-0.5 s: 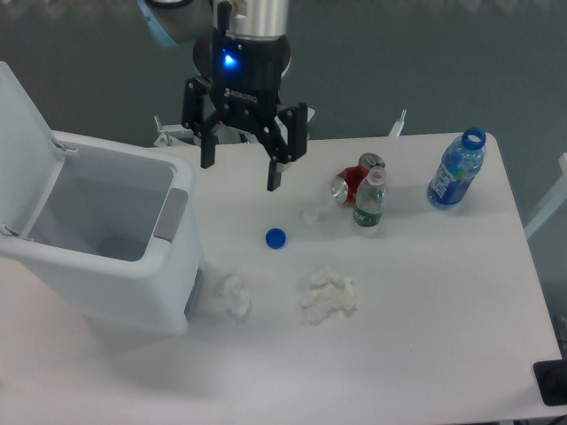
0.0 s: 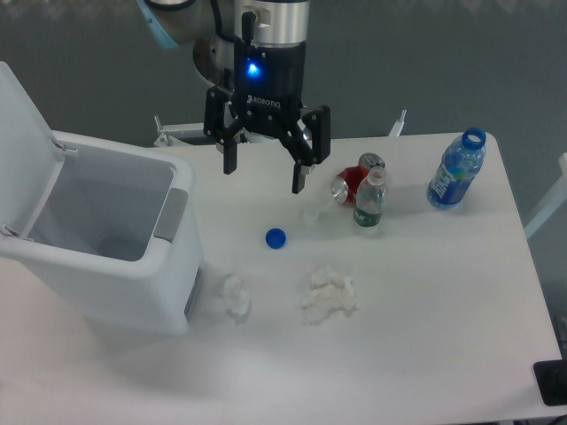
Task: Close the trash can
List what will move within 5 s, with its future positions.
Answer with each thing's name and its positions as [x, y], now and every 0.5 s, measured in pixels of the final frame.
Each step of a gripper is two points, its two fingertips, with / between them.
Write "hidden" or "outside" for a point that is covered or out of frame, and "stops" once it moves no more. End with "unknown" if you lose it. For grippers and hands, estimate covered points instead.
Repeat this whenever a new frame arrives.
gripper: [295, 187]/[232, 170] [295, 188]/[232, 171] [267, 151]/[199, 138] [171, 112]/[95, 94] [71, 86]/outside outside outside outside outside outside outside

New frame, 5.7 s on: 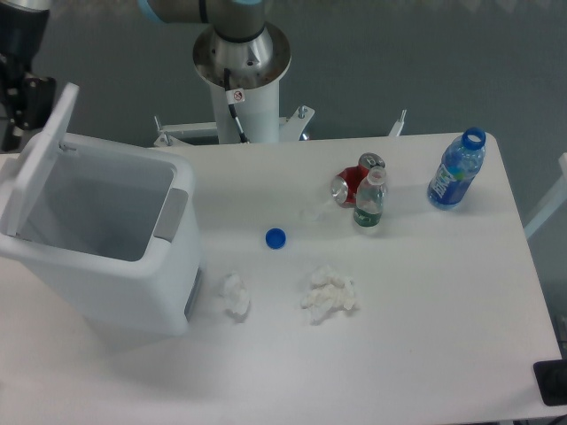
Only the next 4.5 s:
white trash can lid: [39, 161] [56, 173] [69, 183] [78, 191] [83, 196] [84, 199] stops
gripper: [3, 147]/outside [62, 160]/[1, 128] [90, 168]/[28, 138] [118, 182]/[59, 154] [142, 189]/[83, 164] [144, 192]/[86, 167] [146, 199]/[89, 174] [148, 205]/[91, 180] [148, 206]/[91, 181] [147, 201]/[89, 175]

